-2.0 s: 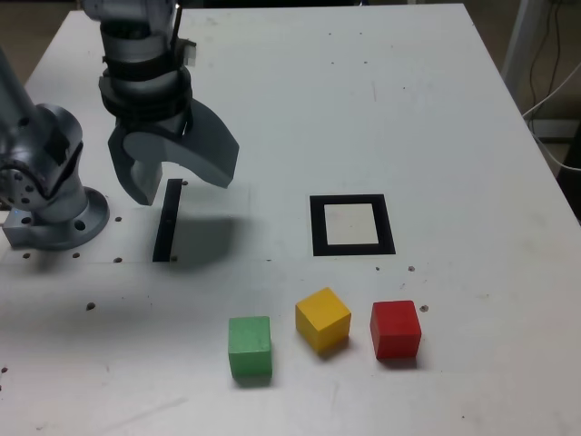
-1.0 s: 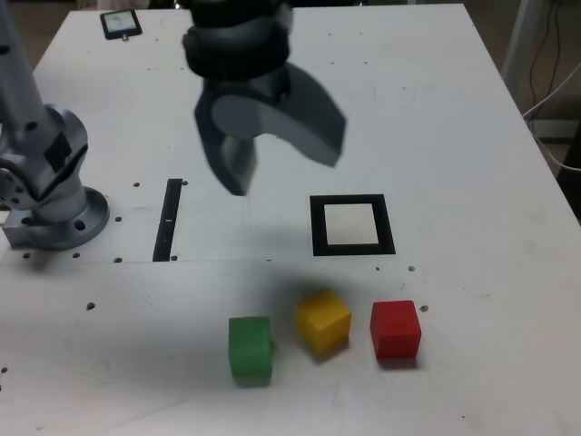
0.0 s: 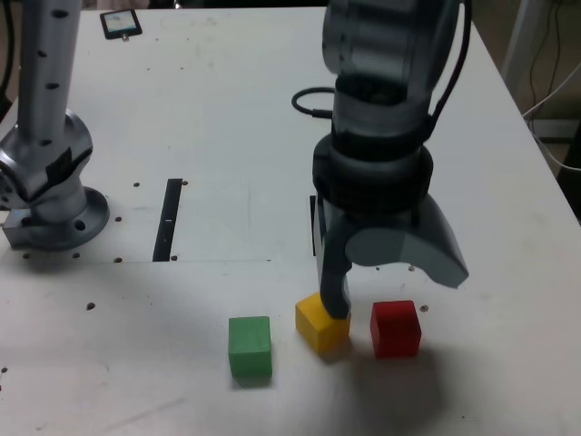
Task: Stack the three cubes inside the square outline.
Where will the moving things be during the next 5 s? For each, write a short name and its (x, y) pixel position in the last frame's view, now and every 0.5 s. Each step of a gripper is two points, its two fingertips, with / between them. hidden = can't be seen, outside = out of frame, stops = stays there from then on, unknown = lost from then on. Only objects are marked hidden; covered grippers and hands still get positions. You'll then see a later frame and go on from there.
red cube: (396, 330) (396, 330) (396, 330) (396, 330) (396, 330) (395, 318) (399, 246) (357, 191) (347, 202) (349, 213) (348, 217)
gripper: (446, 297)/(344, 297) (453, 332)/(355, 330) (444, 351)/(360, 348) (445, 346)/(367, 344) (419, 347)/(371, 346) (398, 341)/(375, 341) (415, 260)/(390, 261) (357, 193)/(336, 192) (353, 217)/(333, 216) (373, 227)/(333, 225) (403, 228)/(325, 222)

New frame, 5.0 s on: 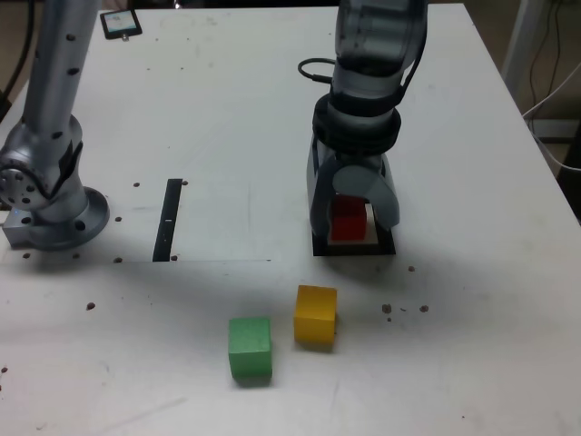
yellow cube: (315, 314) (315, 314) (315, 314) (315, 314) (315, 314) (315, 314) (314, 256) (315, 174) (342, 149) (341, 172) (344, 170)
gripper: (403, 228)/(325, 222) (387, 220)/(297, 211) (358, 275)/(269, 261) (349, 300)/(270, 290) (339, 322)/(284, 315) (316, 321)/(296, 319) (316, 312)/(302, 311) (321, 176)/(306, 176) (345, 157)/(332, 158) (343, 175)/(329, 175) (347, 178)/(332, 177)

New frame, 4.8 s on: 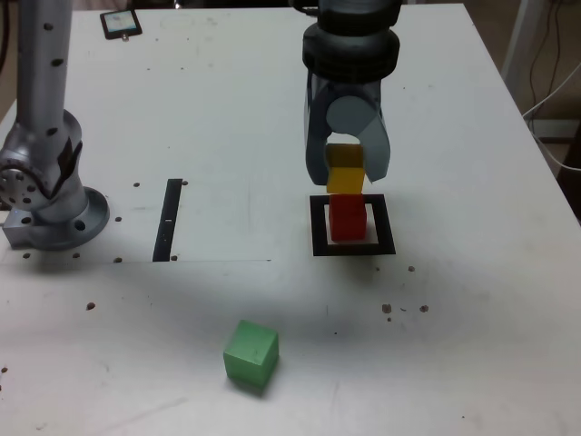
yellow cube: (345, 169) (342, 173) (345, 180) (346, 186) stops
gripper: (349, 176)/(333, 175) (347, 180)/(331, 179) (352, 189)/(333, 187) (402, 197)/(329, 189) (405, 198)/(322, 187) (312, 177)/(220, 154) (301, 289)/(202, 261) (294, 355)/(201, 327) (302, 385)/(223, 358) (281, 375)/(230, 356) (253, 355)/(241, 351)

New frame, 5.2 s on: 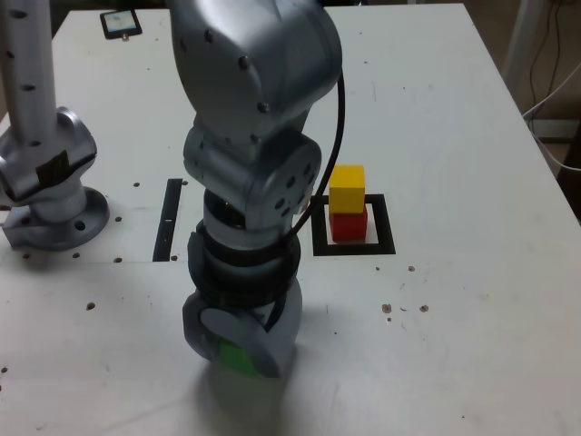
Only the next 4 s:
green cube: (245, 343) (294, 224) (336, 129) (341, 139) (343, 150) (345, 160) (347, 164) stops
gripper: (245, 346)/(235, 342) (293, 238)/(281, 235) (334, 139)/(323, 138) (340, 151)/(326, 148) (355, 162)/(333, 159) (371, 174)/(324, 165) (412, 182)/(327, 166) (393, 153)/(304, 141) (279, 147)/(191, 132)

